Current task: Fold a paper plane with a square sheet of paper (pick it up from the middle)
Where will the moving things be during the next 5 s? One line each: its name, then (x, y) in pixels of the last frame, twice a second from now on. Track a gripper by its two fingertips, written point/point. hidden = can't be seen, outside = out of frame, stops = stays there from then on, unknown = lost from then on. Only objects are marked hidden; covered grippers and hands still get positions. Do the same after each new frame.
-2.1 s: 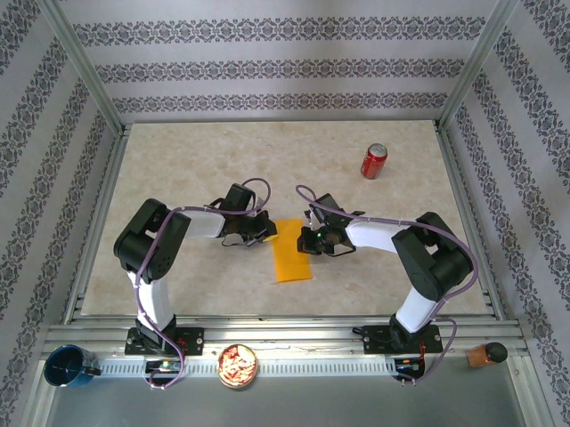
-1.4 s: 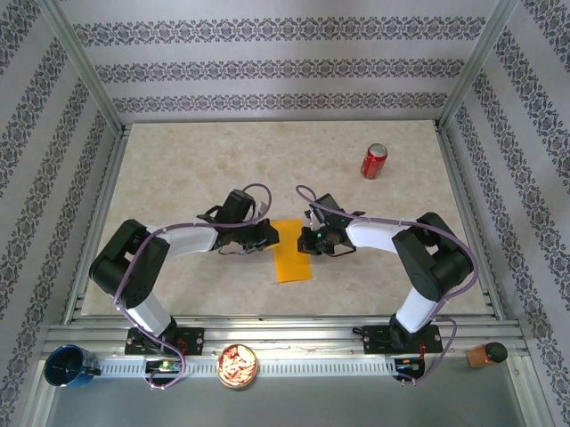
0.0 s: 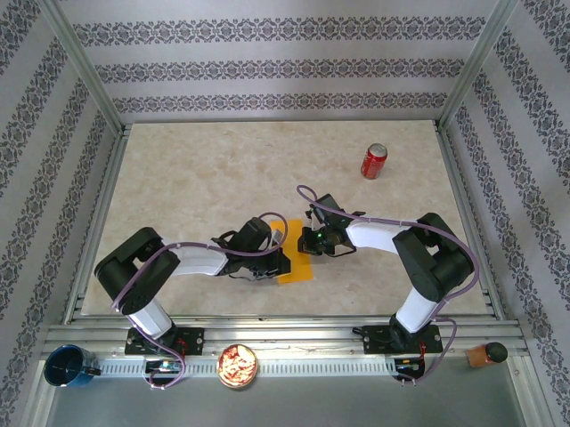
robot's left gripper: (290, 271)/(291, 271) (279, 286)/(280, 285) (275, 229)/(276, 228) (280, 223)/(280, 223) (279, 230)/(279, 229) (279, 230)/(279, 230) (279, 230)/(279, 230) (279, 230)/(279, 230) (285, 225)/(286, 224) (275, 224)/(288, 221) (286, 260)/(299, 272)
robot's right gripper: (301, 250)/(302, 250) (301, 249)/(301, 250) (306, 228)/(312, 231) (324, 249)/(331, 254) (318, 263)/(325, 268) (309, 266)/(317, 272) (304, 268)/(313, 273) (299, 263)/(307, 268) (296, 253)/(303, 259) (296, 249)/(301, 254) (296, 250)/(300, 253)

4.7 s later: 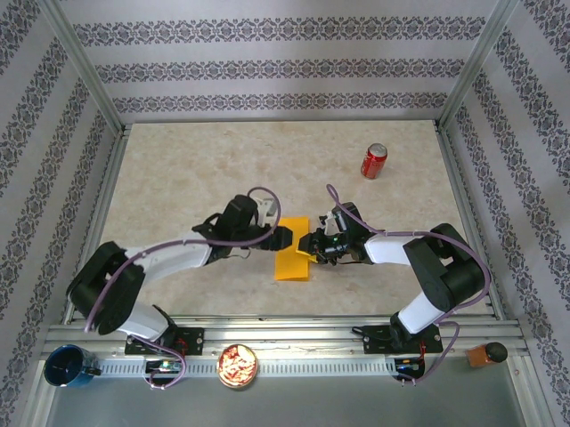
robot's left gripper: (279, 236)/(293, 238) (291, 269)/(304, 286) (295, 265)/(307, 285) (295, 261)/(305, 276) (296, 264)/(301, 272) (296, 265)/(301, 273) (290, 261)/(303, 282) (293, 264)/(303, 285) (293, 262)/(302, 280) (297, 266)/(301, 273) (301, 269)/(301, 269)

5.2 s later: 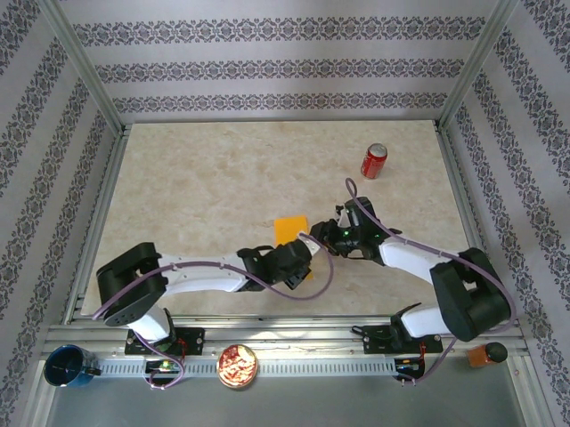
robot's left gripper: (301, 262)/(301, 262) (299, 263)/(299, 264) (298, 262)/(298, 263) (296, 263)/(296, 263) (296, 262)/(296, 262) (296, 262)/(297, 262) (295, 258)/(295, 258) (295, 259)/(295, 259) (295, 258)/(295, 258) (292, 253)/(292, 253) (292, 251)/(292, 251)
robot's right gripper: (308, 236)/(315, 242) (317, 242)/(324, 247) (314, 255)/(315, 256) (313, 265)/(314, 266) (309, 268)/(310, 268) (302, 273)/(302, 273) (305, 271)/(305, 271) (306, 270)/(306, 270) (304, 271)/(305, 271) (310, 269)/(311, 269) (311, 269)/(312, 269)

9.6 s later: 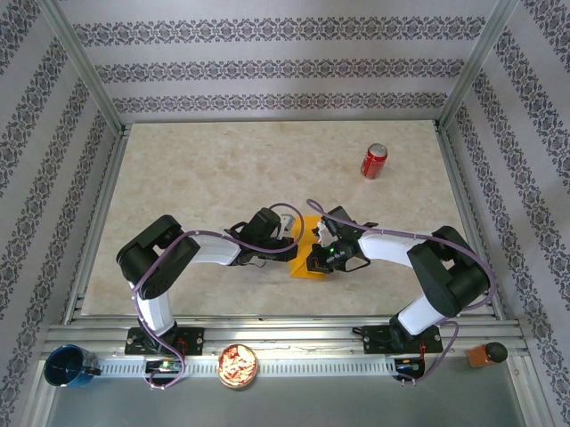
robot's right gripper: (308, 270)/(308, 270) (308, 270)/(308, 270) (308, 270)/(308, 270) (308, 270)/(308, 270) (308, 270)/(308, 270) (308, 268)/(310, 268) (309, 250)/(309, 250) (305, 247)/(305, 248) (307, 253)/(307, 253) (310, 245)/(310, 245) (314, 245)/(314, 246)

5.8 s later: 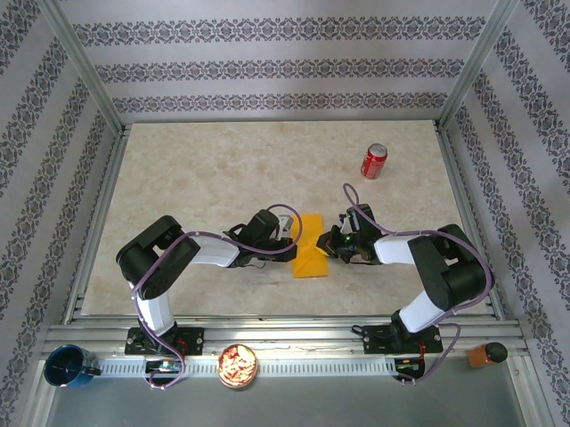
robot's left gripper: (296, 252)/(296, 252) (296, 252)/(296, 252) (296, 252)/(296, 252) (294, 250)/(298, 250) (306, 247)/(306, 247) (310, 263)/(310, 263) (308, 266)/(308, 266) (304, 272)/(304, 272) (300, 277)/(301, 277) (302, 274)/(302, 274) (308, 260)/(308, 260)

